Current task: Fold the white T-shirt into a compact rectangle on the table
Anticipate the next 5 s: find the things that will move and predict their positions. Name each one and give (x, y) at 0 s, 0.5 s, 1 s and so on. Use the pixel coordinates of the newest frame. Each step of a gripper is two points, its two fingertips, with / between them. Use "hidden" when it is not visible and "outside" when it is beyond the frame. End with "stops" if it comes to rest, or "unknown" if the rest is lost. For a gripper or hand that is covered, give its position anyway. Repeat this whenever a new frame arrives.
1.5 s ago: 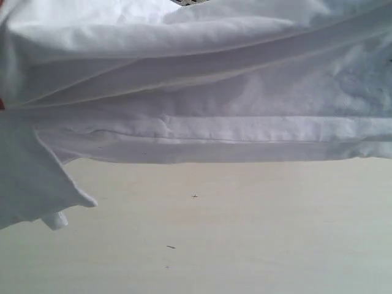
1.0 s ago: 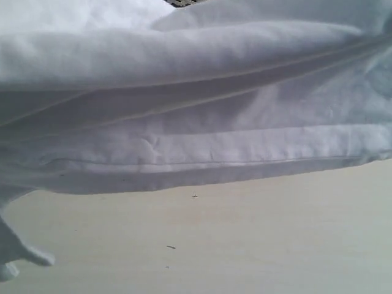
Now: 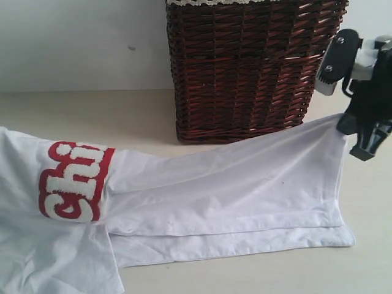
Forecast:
white T-shirt with red lettering: (150, 205) (151, 205) (153, 206) (153, 206) (152, 208) (155, 220) (156, 224) (156, 225) (154, 223) (150, 217) (150, 215)
robot's left gripper: outside outside (44, 197)/(62, 217) (49, 289)/outside outside outside outside outside outside outside outside
robot's right gripper: (343, 130)/(344, 128) (308, 119)/(328, 89) (321, 128)/(321, 128) (316, 129)/(316, 129) (316, 129)/(316, 129) (315, 124)/(315, 124) (315, 122)/(315, 122) (300, 163)/(300, 163) (278, 152)/(278, 152) (280, 175)/(280, 175) (287, 172)/(287, 172)

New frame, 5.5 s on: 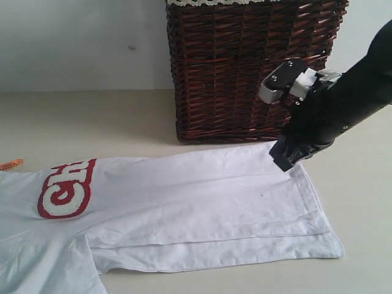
white T-shirt with red lettering: (150, 216) (150, 216) (152, 216) (154, 217) (155, 218) (156, 219) stops
robot's left gripper: outside (5, 114)/(26, 107) (14, 107)/(34, 100) (14, 107)/(35, 99) (17, 108)/(37, 100) (36, 155)/(56, 152) (70, 196)/(83, 210) outside outside outside outside
robot's right gripper: (272, 157)/(277, 151) (236, 228)/(240, 208) (240, 239)/(243, 220) (255, 234)/(255, 232) (254, 218)/(254, 214) (278, 187)/(286, 173) (285, 182)/(304, 166) (277, 170)/(299, 158) (282, 137)/(306, 124) (281, 137)/(304, 124) (279, 138)/(303, 125)

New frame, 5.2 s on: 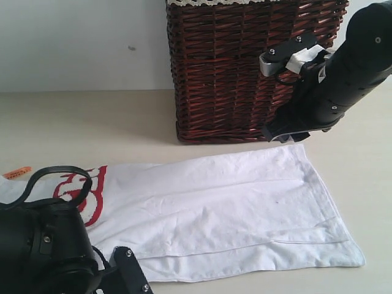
white T-shirt with red lettering: (157, 221) (175, 214) (176, 215) (178, 215) (178, 215) (178, 214) (178, 214) (178, 215) (175, 221) (171, 223) (171, 223)
robot's left gripper: outside (113, 176)/(112, 180) (88, 149)/(97, 181) (53, 191)/(73, 205) (102, 173)/(119, 186) (68, 156)/(96, 169) (17, 180)/(49, 185) (31, 208)/(40, 210) (7, 244)/(8, 244) outside (42, 219)/(43, 219)

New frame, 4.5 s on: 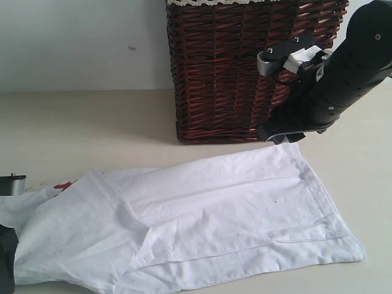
white T-shirt with red lettering: (171, 223) (171, 223) (170, 224) (169, 225) (168, 225) (168, 225) (168, 225) (168, 225) (169, 226) (167, 226) (139, 219)
robot's left gripper: outside (42, 219)/(43, 219) outside (44, 236)/(44, 236) (23, 242)/(24, 242) (6, 247)/(7, 247) outside outside outside/(28, 221) (14, 229)/(19, 226) outside
robot's right gripper: (273, 139)/(296, 127) (273, 138)/(296, 126) (273, 138)/(296, 126) (273, 138)/(296, 126) (288, 135)/(288, 135) (287, 136)/(287, 136) (282, 138)/(287, 135) (279, 138)/(285, 135) (278, 137)/(284, 134) (275, 115)/(281, 113) (274, 89)/(279, 87)

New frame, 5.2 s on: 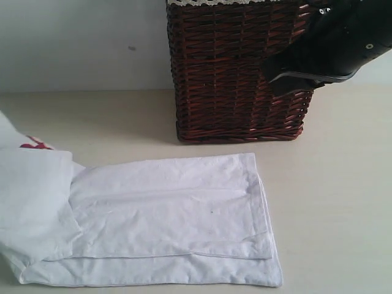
white T-shirt with red lettering: (127, 216) (178, 212) (222, 223) (225, 225) (225, 225) (216, 224) stops
robot's left gripper: outside (211, 139)/(217, 138) (303, 173)/(348, 186) (244, 265)/(244, 266) (226, 175)/(226, 175) (197, 187)/(198, 187) (242, 208)/(242, 208) (226, 166)/(227, 166) (195, 99)/(195, 99) (99, 19)/(100, 20) outside
robot's right gripper: (274, 89)/(279, 88) (336, 21)/(342, 18) outside outside outside outside outside outside outside outside outside

